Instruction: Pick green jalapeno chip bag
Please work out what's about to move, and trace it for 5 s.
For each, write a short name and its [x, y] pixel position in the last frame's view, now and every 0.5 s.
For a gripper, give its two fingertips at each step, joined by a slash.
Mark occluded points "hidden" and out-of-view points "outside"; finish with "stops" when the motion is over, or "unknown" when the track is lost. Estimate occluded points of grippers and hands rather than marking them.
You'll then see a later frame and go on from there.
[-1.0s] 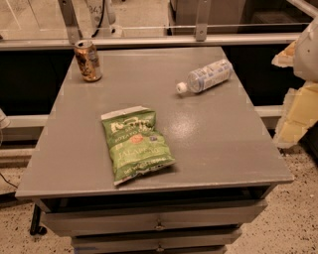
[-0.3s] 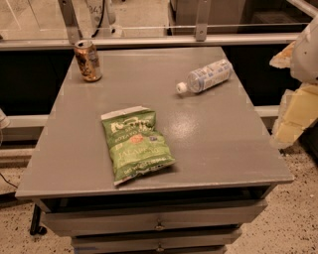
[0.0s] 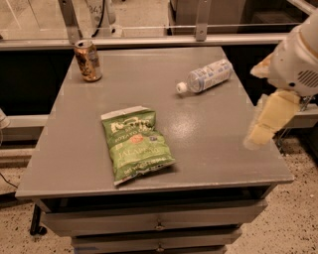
green jalapeno chip bag: [136, 144] [136, 144] [136, 144] [136, 144] [135, 144] [131, 149] [131, 151] [133, 149] [137, 139] [145, 126] [154, 111]
robot gripper: [249, 145]/[251, 72] [197, 150]/[210, 90] [164, 161]/[182, 105] [141, 175]/[160, 119] [118, 189]/[139, 133] [120, 171]/[125, 149] [123, 162]/[125, 153] [126, 153]/[127, 147] [131, 135]/[132, 129] [137, 115]/[138, 110] [147, 98]/[148, 94]

